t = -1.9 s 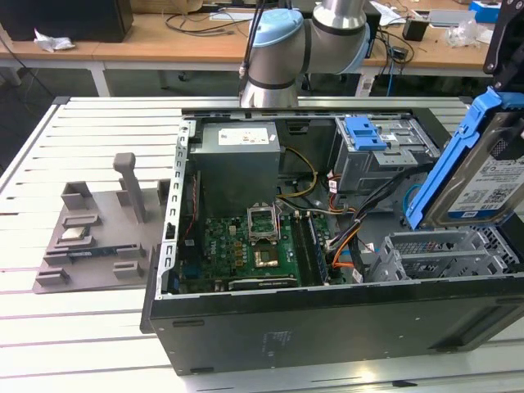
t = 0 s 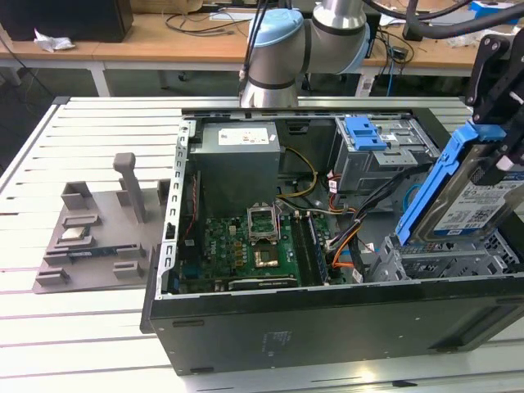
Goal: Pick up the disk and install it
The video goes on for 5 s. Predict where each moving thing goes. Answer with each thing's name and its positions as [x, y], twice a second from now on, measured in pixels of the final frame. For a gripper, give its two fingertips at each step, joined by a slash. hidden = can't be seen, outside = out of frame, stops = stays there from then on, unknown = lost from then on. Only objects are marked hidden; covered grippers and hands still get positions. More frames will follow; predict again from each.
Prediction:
hard disk in blue caddy: [465, 188] [461, 195] [457, 201] [453, 207] [449, 214] [445, 220] [435, 235] [421, 262] stops
gripper: [466, 166]/[480, 186] [461, 172]/[474, 192] [457, 178]/[470, 198] [451, 186]/[463, 206] [447, 192]/[459, 212] [443, 198]/[454, 218] [440, 202]/[451, 222] [439, 200]/[453, 224] [445, 211]/[446, 213] [445, 212]/[446, 212] [447, 199]/[448, 199]

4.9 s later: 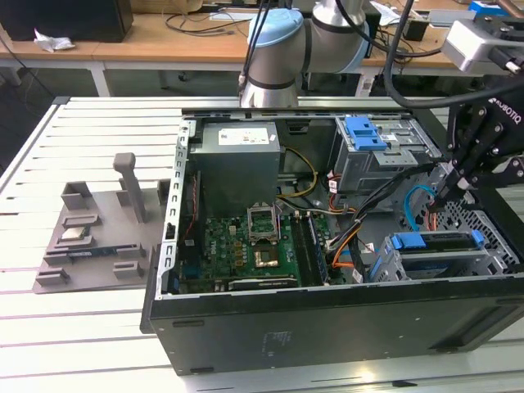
gripper: [448, 201]/[449, 201] [450, 194]/[450, 195] [453, 188]/[453, 189] [453, 189]/[453, 189] [450, 184]/[457, 195] [449, 184]/[459, 199] [448, 191]/[457, 206] [449, 195]/[456, 206] [451, 198]/[453, 202] [454, 203]/[456, 207] [460, 215]/[463, 219]

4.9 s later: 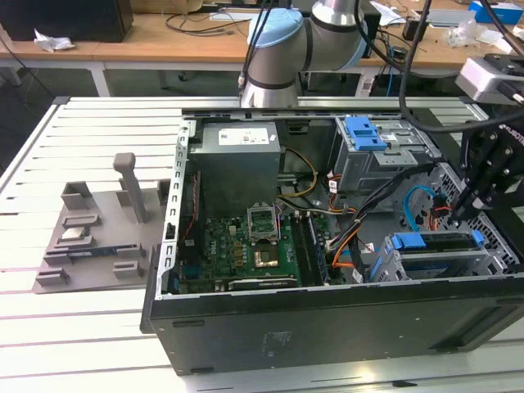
gripper: [459, 212]/[462, 216] [460, 224]/[462, 228] [457, 227]/[460, 231] [454, 230]/[457, 234] [451, 233]/[453, 237] [450, 233]/[453, 237] [453, 226]/[458, 235] [460, 223]/[461, 224] [469, 213]/[470, 213] [472, 209]/[472, 210] [471, 208]/[473, 211]

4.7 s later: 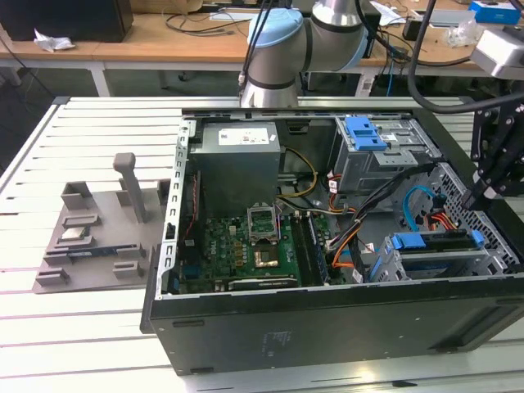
blue SATA data cable: [416, 201] [415, 202] [415, 202] [414, 202] [415, 203] [416, 205] [417, 208] [418, 209] [419, 212] stops
gripper: [472, 209]/[472, 210] [468, 203]/[476, 215] [458, 196]/[467, 209] [437, 198]/[445, 211] [433, 201]/[441, 212] [436, 205]/[438, 208] [439, 214]/[442, 217] [437, 222]/[440, 226] [438, 227]/[441, 231] [440, 230]/[442, 234] [439, 232]/[441, 236]

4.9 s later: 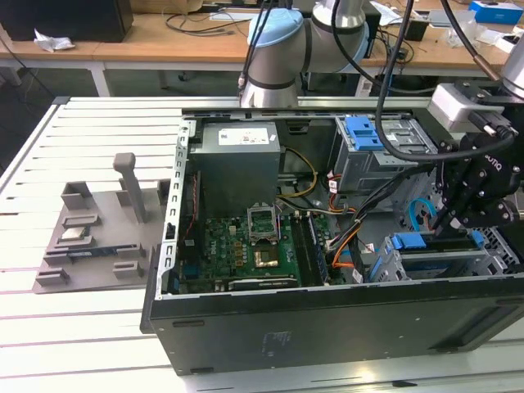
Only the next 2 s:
gripper: [439, 232]/[442, 236] [438, 233]/[441, 237] [439, 228]/[444, 236] [451, 215]/[453, 217] [462, 202]/[463, 203]

